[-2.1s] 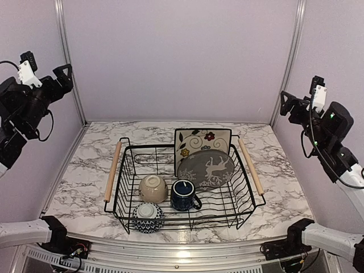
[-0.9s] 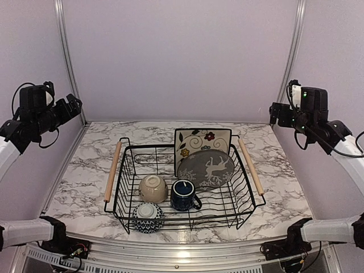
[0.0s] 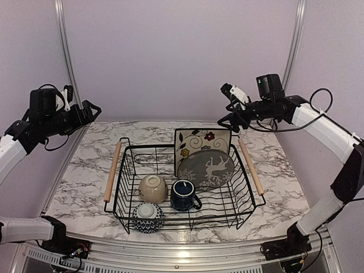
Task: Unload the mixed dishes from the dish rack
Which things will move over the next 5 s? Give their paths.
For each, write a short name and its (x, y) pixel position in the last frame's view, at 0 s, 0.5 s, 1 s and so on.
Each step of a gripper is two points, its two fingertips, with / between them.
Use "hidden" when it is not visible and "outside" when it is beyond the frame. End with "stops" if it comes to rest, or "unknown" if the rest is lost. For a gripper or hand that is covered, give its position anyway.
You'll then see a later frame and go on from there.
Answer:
square floral plate: (202, 153) (202, 153) (202, 153) (201, 152) (202, 152) (201, 146) (200, 137) (204, 122) (223, 110) (253, 115) (262, 135)
grey reindeer plate: (206, 169) (206, 169) (206, 169) (206, 169) (206, 169) (206, 170) (205, 171) (206, 180) stops
robot's left gripper: (83, 120)/(100, 110) (97, 117)/(113, 110) (114, 121)/(131, 116) (118, 118)/(134, 113) (120, 121)/(136, 116) (121, 123)/(136, 117) (121, 123)/(137, 117) (122, 121)/(138, 115) (127, 123)/(142, 117) stops
robot's right gripper: (218, 124)/(226, 110) (206, 139)/(210, 127) (204, 137)/(205, 131) (203, 136)/(203, 134) (203, 135)/(203, 134) (205, 131)/(205, 130) (206, 118)/(206, 117) (218, 98)/(218, 98) (230, 97)/(230, 97) (277, 116)/(278, 117) (281, 137)/(281, 138)

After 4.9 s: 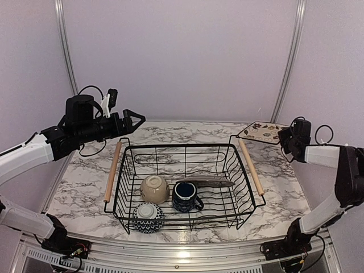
square floral plate: (263, 133) (262, 142) (260, 142) stops
robot's left gripper: (129, 124)/(144, 119) (122, 117)/(139, 112) (123, 117)/(140, 112) (123, 117)/(140, 112) (123, 118)/(141, 113) (122, 117)/(140, 113) (122, 121)/(141, 118) (123, 121)/(142, 119) (121, 119)/(140, 116) (118, 116)/(137, 113) (116, 114)/(135, 111)
robot's right gripper: (282, 134)/(282, 135) (278, 143)/(278, 144) (275, 140)/(276, 142) (271, 140)/(275, 149) (281, 128)/(292, 141) (231, 125)/(246, 120) (194, 172)/(201, 150) (202, 187)/(206, 166) (204, 183)/(206, 172) (203, 175)/(204, 171) (205, 173)/(205, 171)

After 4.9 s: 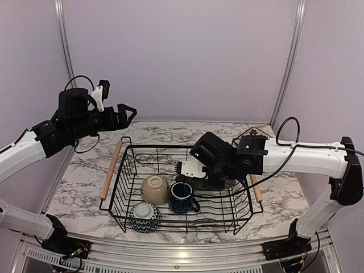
grey reindeer plate: (205, 182) (204, 166) (211, 131) (229, 119) (257, 119) (270, 128) (267, 137) (262, 142) (260, 143) stops
robot's right gripper: (204, 173)/(205, 171) (208, 157)/(209, 155) (228, 122)/(229, 121) (245, 123)/(245, 124) (271, 125)/(271, 126) (278, 139)/(277, 140) (272, 145)/(272, 146) (267, 146)/(267, 147) (266, 145)/(266, 151) (266, 143)/(267, 154) (265, 139)/(267, 158)

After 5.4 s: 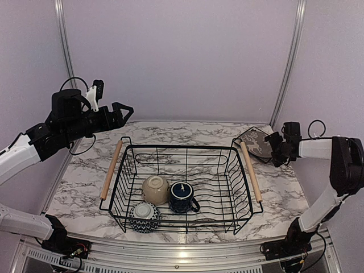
dark blue mug: (182, 198) (182, 198) (182, 198) (182, 198) (182, 198) (182, 197) (181, 195) (185, 168) (191, 135) (194, 123) (196, 123)
robot's left gripper: (114, 115)/(132, 110) (116, 117)/(134, 113) (115, 118)/(135, 114) (114, 120)/(134, 116) (114, 120)/(134, 115) (114, 120)/(134, 116) (114, 119)/(133, 115) (116, 119)/(135, 115) (152, 119)/(164, 112) (178, 124)/(183, 115) (187, 119)/(189, 114)
robot's right gripper: (266, 140)/(273, 159) (254, 111)/(270, 113) (196, 156)/(208, 139) (173, 191)/(184, 171) (177, 200)/(188, 180) (176, 202)/(188, 183) (175, 200)/(186, 184) (178, 170)/(192, 158) (194, 134)/(203, 133) (200, 118)/(204, 118) (202, 122)/(204, 120)

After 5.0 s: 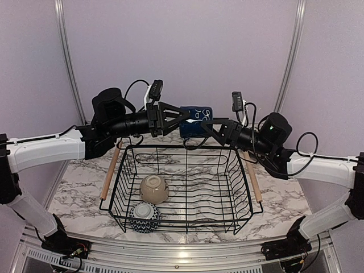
dark blue mug: (196, 123) (195, 123) (178, 123) (134, 115) (102, 125) (98, 140) (101, 145) stops
robot's left gripper: (187, 119)/(189, 114) (189, 115)/(189, 114) (181, 119)/(182, 118) (138, 94)/(140, 94) (102, 120)/(103, 120) (105, 135)/(107, 135) (109, 143)/(110, 143) (105, 141)/(112, 141) (90, 118)/(109, 117) (86, 113)/(105, 106) (85, 123)/(103, 115)
robot's right gripper: (202, 122)/(204, 120) (202, 124)/(203, 122) (198, 121)/(205, 121) (201, 125)/(210, 124) (203, 127)/(213, 125) (202, 127)/(213, 126) (199, 131)/(210, 129) (191, 136)/(203, 133) (156, 166)/(169, 153) (143, 203)/(148, 184) (142, 215)/(142, 197)

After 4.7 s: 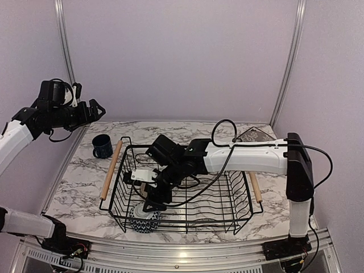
blue and white patterned bowl: (145, 217) (145, 217) (145, 217) (144, 217) (143, 216) (144, 213) (145, 205) (144, 191) (155, 173) (175, 166) (181, 148)
robot's left gripper: (86, 119)/(104, 111) (84, 123)/(103, 115) (84, 122)/(102, 114) (84, 122)/(102, 114) (82, 121)/(101, 113) (82, 121)/(100, 113) (85, 122)/(103, 113) (96, 119)/(112, 109) (120, 121)/(134, 111) (147, 143)/(163, 134) (164, 147)/(174, 132)
robot's right gripper: (145, 211)/(146, 193) (143, 219)/(143, 201) (143, 219)/(143, 203) (143, 220)/(142, 204) (139, 216)/(138, 205) (143, 214)/(144, 203) (143, 200)/(146, 191) (142, 183)/(146, 177) (159, 162)/(165, 158) (180, 158)/(188, 156) (186, 138)/(193, 136)

